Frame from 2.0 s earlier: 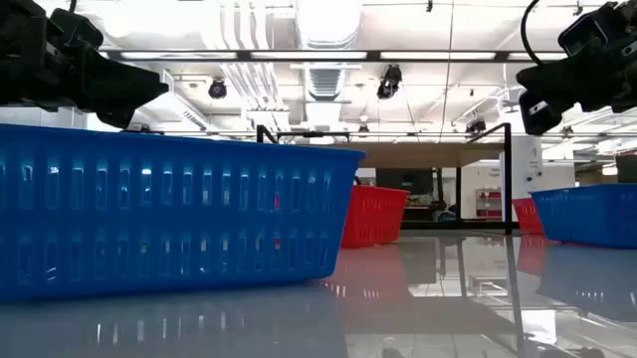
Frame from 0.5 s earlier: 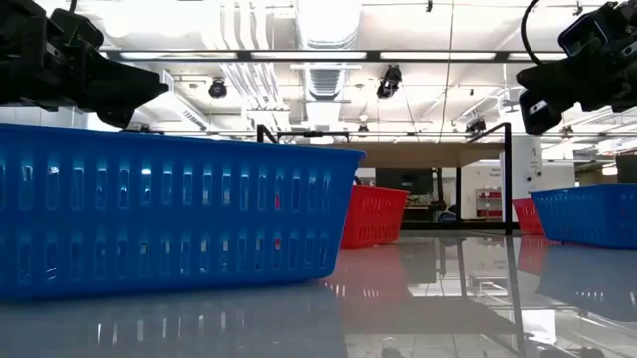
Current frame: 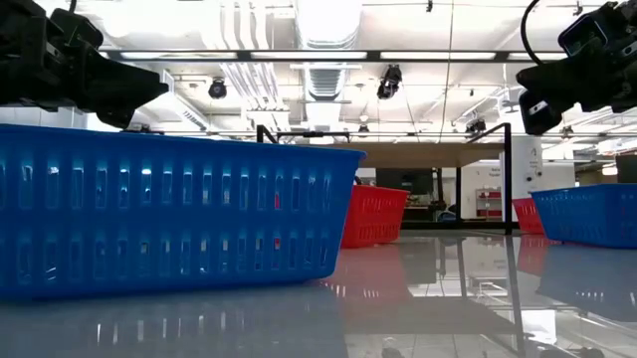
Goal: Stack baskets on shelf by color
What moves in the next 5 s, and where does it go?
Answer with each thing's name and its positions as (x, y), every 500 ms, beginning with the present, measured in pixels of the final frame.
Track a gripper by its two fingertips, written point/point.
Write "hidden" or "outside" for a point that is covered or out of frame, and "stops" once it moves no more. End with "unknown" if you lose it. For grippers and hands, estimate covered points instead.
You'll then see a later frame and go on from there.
red slotted basket: (350, 215) (350, 215) (350, 215) (350, 215) (350, 215) (350, 215) (350, 215) (362, 210) (352, 189) (326, 160) (300, 130)
robot's left gripper: (168, 101)/(160, 94) (166, 45)/(158, 32) outside (281, 82)/(287, 78) (340, 124)/(350, 122) (379, 159)/(398, 148) (355, 209)/(386, 204) (358, 222)/(363, 222) (376, 112)/(376, 112) (338, 57)/(338, 57) (290, 125)/(290, 125)

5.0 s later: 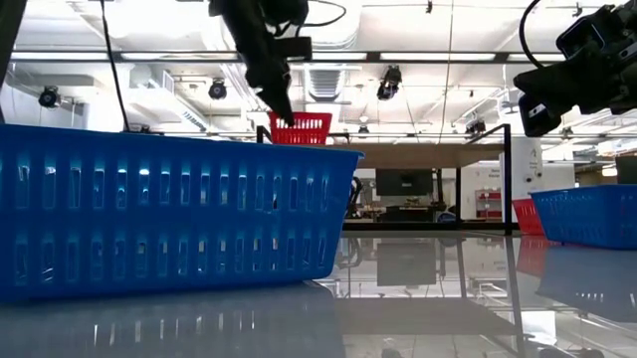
blue slotted basket: (165, 212) (165, 212) (165, 212) (165, 212) (165, 212) (165, 212) (165, 212) (177, 212) (223, 213) stops
translucent gray bin: hidden hidden hidden hidden hidden hidden hidden hidden (77, 95) (248, 68) (378, 144)
robot's left gripper: (290, 125)/(290, 125) (286, 123)/(286, 123) (281, 118)/(281, 120) (276, 76)/(278, 74) (189, 60)/(181, 49) outside outside outside outside (287, 4)/(287, 4) (374, 149)/(374, 149)

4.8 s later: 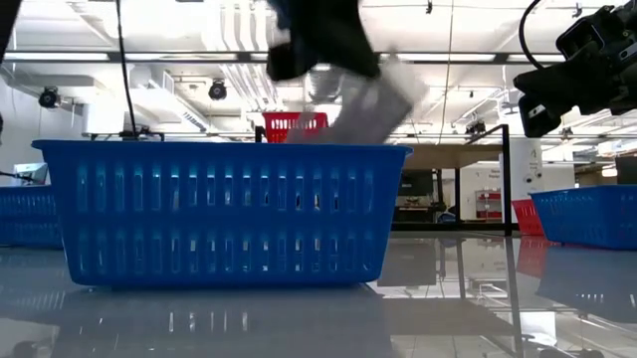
translucent gray bin: (358, 117) (408, 184) (408, 205) (400, 194) (391, 176) (398, 128) (396, 100) (379, 106) (378, 111) (376, 116) (375, 120)
robot's left gripper: (374, 86)/(374, 86) (381, 191)/(384, 189) (388, 151)/(393, 135) (325, 186)/(301, 195) (343, 207)/(342, 207) (435, 57)/(435, 57) (425, 14)/(425, 14) (402, 87)/(402, 87) (401, 102)/(401, 102) (403, 97)/(407, 97) (396, 70)/(401, 70)

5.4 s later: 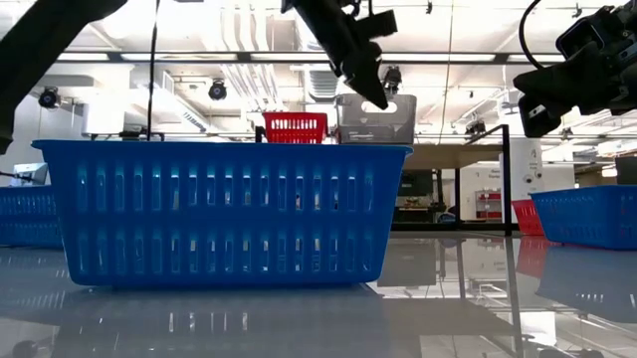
robot's left gripper: (380, 104)/(384, 106) (390, 107)/(391, 107) (387, 114)/(387, 114) (383, 115)/(384, 118) (368, 47)/(372, 46) (313, 54)/(316, 43) (218, 48)/(211, 23) (216, 79)/(215, 67) (230, 84)/(233, 79) stops
robot's right gripper: (516, 93)/(516, 93) (516, 93)/(516, 93) (516, 93)/(516, 93) (516, 92)/(516, 93) (516, 93)/(516, 93) (516, 90)/(516, 90) (526, 7)/(526, 7) (466, 88)/(466, 89) (433, 143)/(398, 141) (439, 167)/(400, 165) (409, 161)/(361, 150)

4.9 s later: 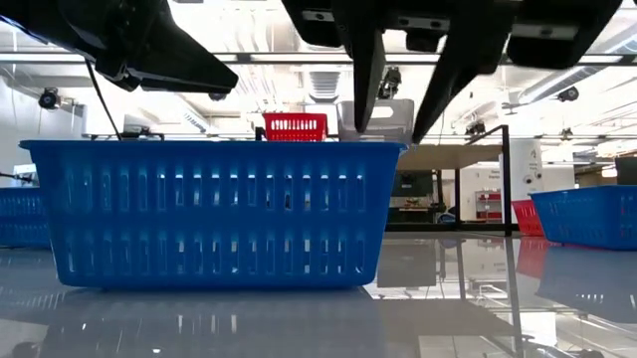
blue slotted basket: (214, 214) (255, 207) (349, 136) (441, 59) (454, 111) (455, 128) stops
robot's left gripper: (229, 85)/(233, 79) (229, 88)/(232, 81) (229, 88)/(232, 81) (230, 86)/(233, 79) (231, 84)/(233, 77) (231, 83)/(234, 76) (232, 82)/(235, 74) (242, 52)/(245, 43) (201, 48)/(197, 39) (236, 84)/(233, 79) (270, 87)/(269, 85)
robot's right gripper: (408, 139)/(364, 129) (381, 214)/(365, 209) (465, 66)/(465, 66) (456, 42)/(456, 42) (464, 110)/(464, 110) (463, 114)/(462, 113) (468, 81)/(468, 82) (479, 65)/(476, 68) (536, 134)/(529, 135) outside outside

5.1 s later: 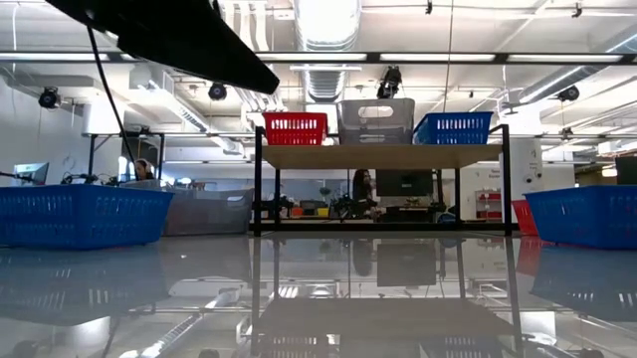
translucent gray bin: hidden hidden hidden (572, 146) (516, 175) (498, 197) (498, 185) (498, 174) (433, 193) (425, 195) (424, 176)
robot's left gripper: (274, 89)/(274, 88) (281, 94)/(283, 93) (293, 110)/(296, 110) (296, 99)/(299, 94) (266, 80)/(262, 71) (288, 99)/(291, 90) (311, 164)/(319, 165) (285, 34)/(285, 12) (277, 33)/(275, 10) (273, 31)/(270, 7) (273, 31)/(269, 8)
robot's right gripper: outside outside outside (506, 116)/(506, 116) (374, 111)/(373, 119) (628, 61)/(575, 72) outside/(625, 154) (507, 130)/(507, 130) (400, 144)/(385, 148) (453, 210)/(437, 207) (437, 84)/(437, 84)

